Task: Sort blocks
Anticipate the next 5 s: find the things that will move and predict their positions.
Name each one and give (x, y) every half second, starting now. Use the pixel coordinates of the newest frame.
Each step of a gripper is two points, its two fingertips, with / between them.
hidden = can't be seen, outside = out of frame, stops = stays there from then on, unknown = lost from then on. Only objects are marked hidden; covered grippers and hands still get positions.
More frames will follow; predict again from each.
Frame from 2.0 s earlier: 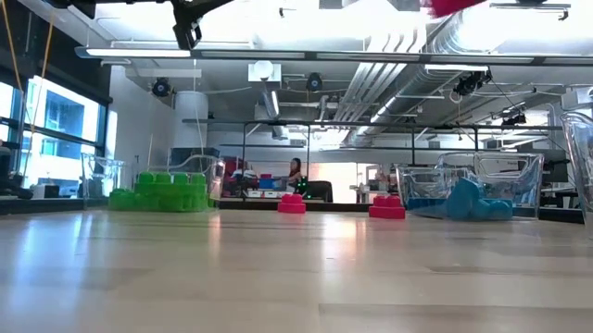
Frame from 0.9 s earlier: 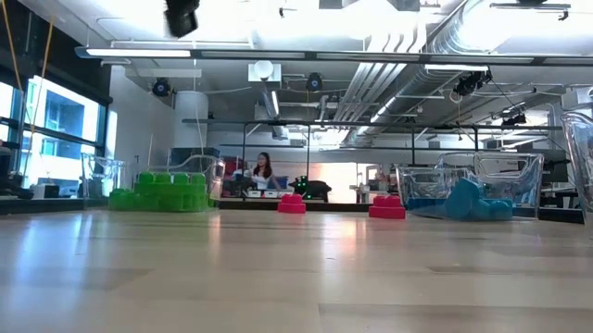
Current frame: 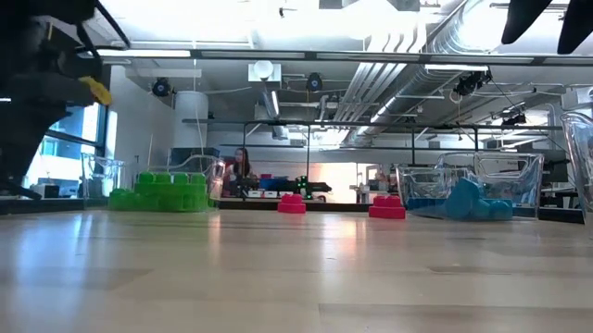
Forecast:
clear plastic bin: (584, 172) (584, 172) (584, 172) (584, 172) (584, 172) (584, 172) (566, 181) (537, 183) (506, 183) (500, 183) (500, 183)
red block: hidden hidden hidden hidden hidden hidden (588, 219) (542, 218) (485, 218) (472, 217) (471, 215)
red block: hidden hidden hidden hidden (247, 40) hidden hidden hidden (355, 2) (471, 112) (548, 203)
robot's left gripper: outside/(18, 175) outside outside (157, 138)/(166, 128) (293, 30)/(295, 14) outside outside outside outside (476, 43)/outside (340, 17)/outside
robot's right gripper: (531, 47)/(568, 55) (527, 49)/(561, 57) (525, 48)/(560, 57) (506, 25)/(540, 44) outside/(555, 1) outside outside (447, 138)/(447, 138) outside outside outside

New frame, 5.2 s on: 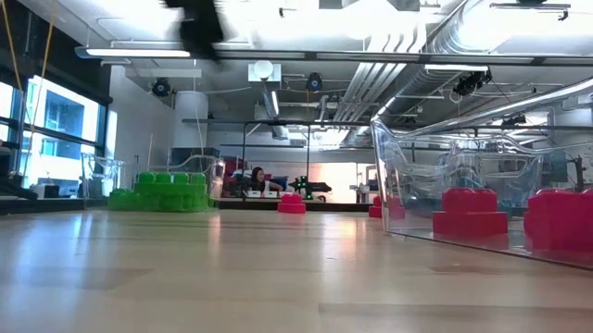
red block: (470, 215) (470, 215) (470, 215) (470, 215) (470, 215) (470, 215) (470, 215) (481, 215) (494, 216) stops
red block: hidden hidden hidden hidden hidden (297, 38) (365, 45) (426, 124) (444, 204) (447, 210) (447, 210)
robot's left gripper: (228, 69)/(231, 40) outside outside outside outside (223, 89)/(230, 80) (370, 43)/(373, 27) (446, 83)/(458, 52) (362, 59)/(371, 18) outside outside
robot's right gripper: outside outside outside outside outside outside outside outside outside (359, 36)/(367, 39) (374, 159)/(391, 156)

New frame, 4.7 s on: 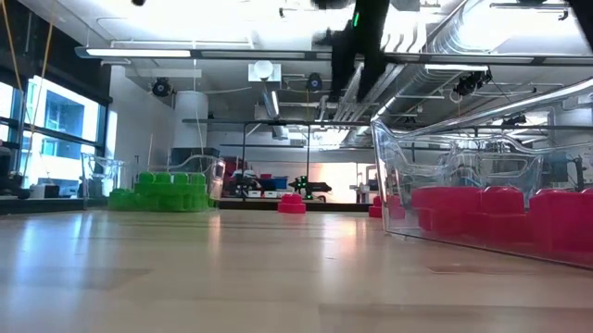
red block: (497, 216) (497, 216) (497, 216) (497, 216) (497, 216) (497, 216) (497, 216) (497, 216) (497, 216) (497, 216) (473, 216)
red block: (386, 207) (386, 207) (386, 207) (384, 207) (374, 207) (373, 208) (377, 179) (385, 106) (393, 32) (554, 74) (512, 186)
robot's right gripper: (344, 99)/(359, 101) (371, 168)/(387, 165) (398, 202)/(414, 197) (367, 207)/(387, 205) (347, 207)/(364, 207) (372, 206)/(381, 200) (369, 220)/(375, 216) (372, 180)/(372, 180) (383, 53)/(383, 53) (549, 79)/(554, 83) (338, 8)/(358, 40)

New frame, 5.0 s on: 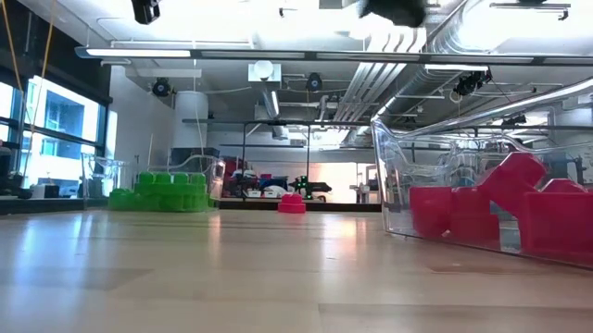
red block: (291, 203) (291, 203) (291, 203) (291, 203) (291, 203) (291, 203) (290, 203) (281, 205) (261, 208) (246, 211) (246, 211)
robot's left gripper: outside outside outside (242, 14)/outside (294, 124)/(297, 121) (290, 185)/(290, 185) (297, 186)/(297, 186) (287, 195)/(287, 195) (262, 194)/(262, 194) (251, 191)/(251, 191) (224, 140)/(224, 140)
robot's right gripper: (338, 8)/(358, 40) (282, 135)/(298, 144) (296, 184)/(313, 190) (352, 105)/(353, 105) (396, 53)/(396, 53) (380, 61)/(380, 61) (354, 39)/(354, 39) (349, 33)/(349, 33) (348, 32)/(348, 32) (341, 18)/(341, 18) outside

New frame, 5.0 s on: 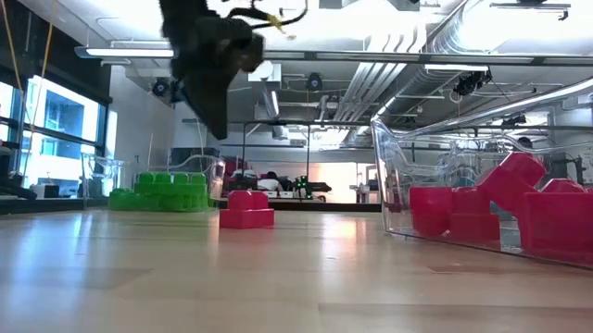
clear plastic bin: (500, 183) (500, 183) (500, 183) (500, 183) (500, 183) (500, 183) (500, 183) (500, 183) (500, 183) (500, 183) (523, 178)
red block: (473, 216) (473, 216) (473, 216) (473, 216) (473, 216) (473, 216) (473, 216) (477, 216) (487, 218) (497, 220) hidden
red block: (437, 211) (437, 211) (437, 211) (437, 211) (437, 211) (437, 211) (437, 211) (437, 212) (436, 214) (435, 216) (490, 220)
red block: (512, 186) (512, 186) (512, 186) (512, 186) (512, 186) (512, 186) (512, 186) (517, 191) (529, 203) (541, 216) hidden
red block: (246, 211) (246, 211) (246, 211) (244, 211) (256, 171) (323, 77) (416, 49) (461, 105) (474, 151) (487, 197) hidden
robot's left gripper: (224, 140)/(224, 140) (271, 132)/(272, 131) (251, 178)/(273, 165) (227, 234)/(257, 230) (219, 222)/(226, 221) (332, 26)/(332, 12) (452, 22)/outside (419, 85)/(430, 37) (276, 48)/(278, 26) (196, 35)/(196, 34) (200, 47)/(200, 47)
robot's right gripper: outside outside outside outside outside outside outside outside (376, 8)/(376, 8) (377, 152)/(377, 152) (414, 177)/(414, 177)

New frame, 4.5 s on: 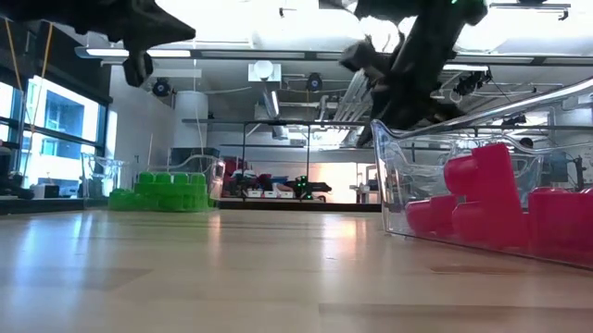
clear plastic bin: (500, 183) (523, 178) (546, 173) (561, 170) (561, 170) (561, 170) (586, 179) (582, 172) hidden hidden hidden
red block: (435, 216) (490, 220) (545, 223) (577, 225) (577, 225) (577, 225) hidden hidden hidden hidden hidden
robot's left gripper: (196, 35)/(196, 34) (200, 47)/(200, 47) (210, 58)/(210, 58) (211, 57)/(211, 56) (211, 57)/(211, 57) (210, 56)/(210, 56) (210, 55)/(210, 55) (211, 58)/(211, 58) (212, 59)/(212, 59) (212, 59)/(212, 59) (202, 1)/(202, 1)
robot's right gripper: (377, 152)/(377, 152) (414, 177)/(414, 177) (517, 178)/(517, 178) (381, 71)/(381, 71) outside outside outside outside outside outside outside

